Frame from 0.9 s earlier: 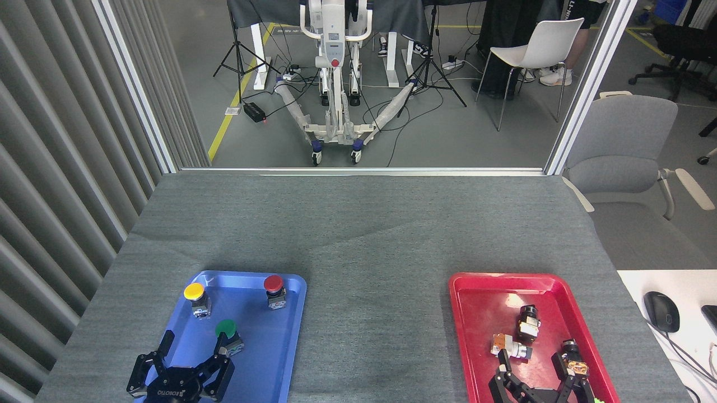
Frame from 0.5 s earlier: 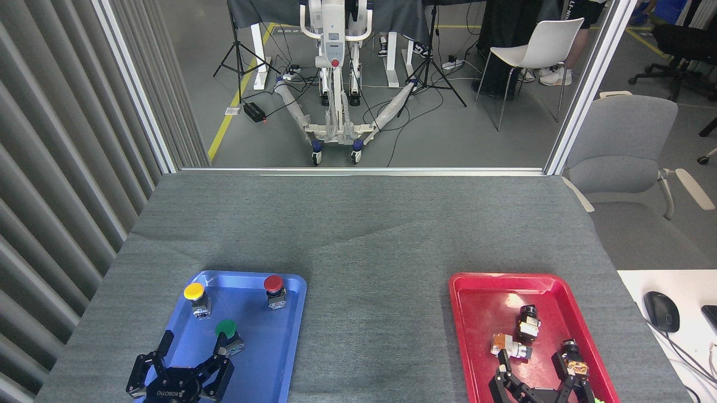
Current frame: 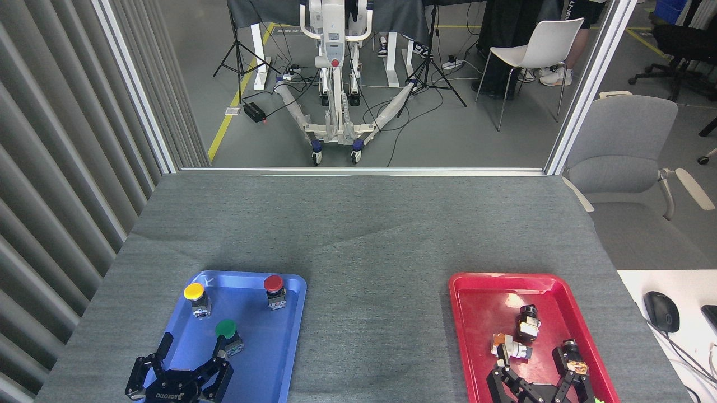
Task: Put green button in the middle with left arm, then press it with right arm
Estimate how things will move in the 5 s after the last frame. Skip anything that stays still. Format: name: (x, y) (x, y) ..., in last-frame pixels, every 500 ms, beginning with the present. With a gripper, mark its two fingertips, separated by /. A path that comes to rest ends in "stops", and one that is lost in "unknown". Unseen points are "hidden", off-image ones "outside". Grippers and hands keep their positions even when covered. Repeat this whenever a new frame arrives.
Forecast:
green push button: (229, 337) (229, 337) (229, 337) (229, 337) (229, 337) (229, 337) (229, 337) (229, 337) (229, 337) (229, 338) (279, 326)
robot's left gripper: (170, 330)/(219, 331) (171, 330)/(219, 332) (171, 330)/(219, 332) (170, 331)/(219, 332) (170, 331)/(219, 332) (171, 334)/(219, 334) (194, 348)/(240, 340) (209, 347)/(254, 338) (210, 339)/(250, 331) (224, 329)/(235, 327) (274, 300)/(274, 300)
robot's right gripper: (553, 347)/(502, 345) (549, 352)/(496, 352) (548, 353)/(495, 355) (542, 350)/(489, 351) (539, 351)/(486, 353) (532, 354)/(479, 356) stops

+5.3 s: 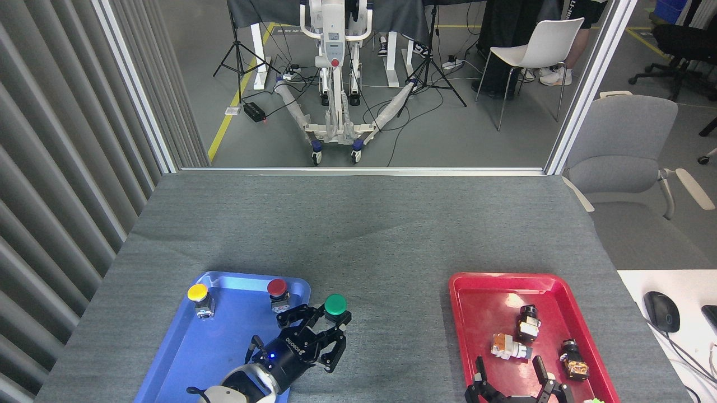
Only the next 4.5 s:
green push button: (335, 311) (375, 330) (396, 343) (398, 352) stops
robot's left gripper: (344, 302)/(344, 302) (382, 322)/(382, 322) (400, 324)/(413, 339) (391, 322)/(419, 350) (339, 300)/(378, 324) (185, 335)/(237, 336) (176, 339)/(229, 339) stops
robot's right gripper: (533, 356)/(480, 357) (534, 357)/(481, 358) (533, 358)/(480, 359) (533, 359)/(480, 360) (528, 358)/(475, 360) (447, 336)/(443, 336) (394, 327)/(394, 327) (394, 340)/(392, 341) (431, 322)/(390, 329) (502, 349)/(451, 351)

